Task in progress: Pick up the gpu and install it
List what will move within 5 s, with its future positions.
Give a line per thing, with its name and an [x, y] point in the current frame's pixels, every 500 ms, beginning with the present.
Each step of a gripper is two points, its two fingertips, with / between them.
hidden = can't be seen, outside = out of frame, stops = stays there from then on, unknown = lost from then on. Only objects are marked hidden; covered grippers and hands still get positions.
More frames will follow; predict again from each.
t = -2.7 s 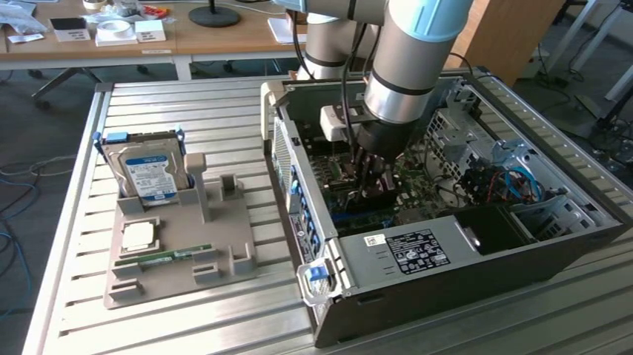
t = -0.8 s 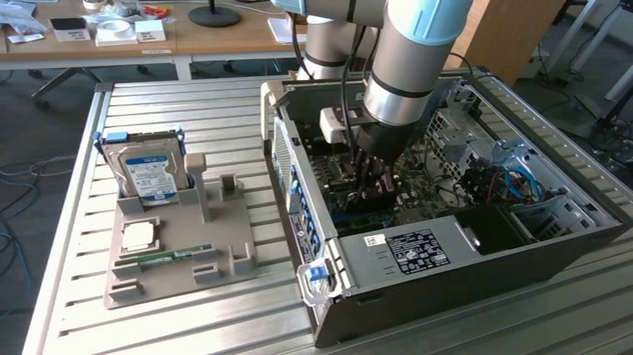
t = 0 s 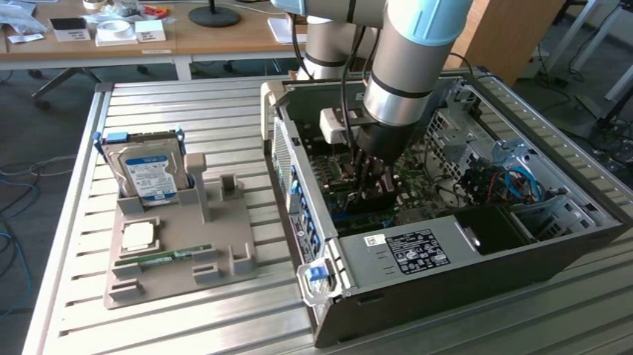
gripper: [358, 194]/[361, 202] [358, 194]/[361, 202] [358, 194]/[361, 202] [357, 192]/[362, 203] [357, 190]/[363, 204] [358, 185]/[365, 199] [360, 178]/[367, 193] [362, 173]/[369, 187] [363, 168]/[370, 183] [364, 165]/[371, 180] [365, 162]/[372, 176]

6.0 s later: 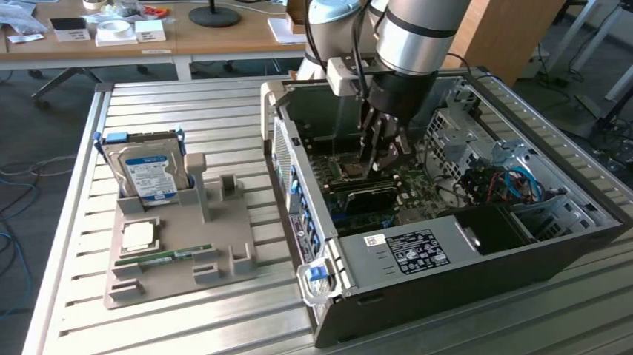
gripper: [365, 161]/[372, 176] [365, 162]/[372, 176] [367, 165]/[370, 172] [368, 169]/[369, 169] [369, 169]/[369, 169] [373, 168]/[373, 168] [374, 168]/[374, 168] [372, 172]/[373, 172] [371, 175]/[371, 176] stops

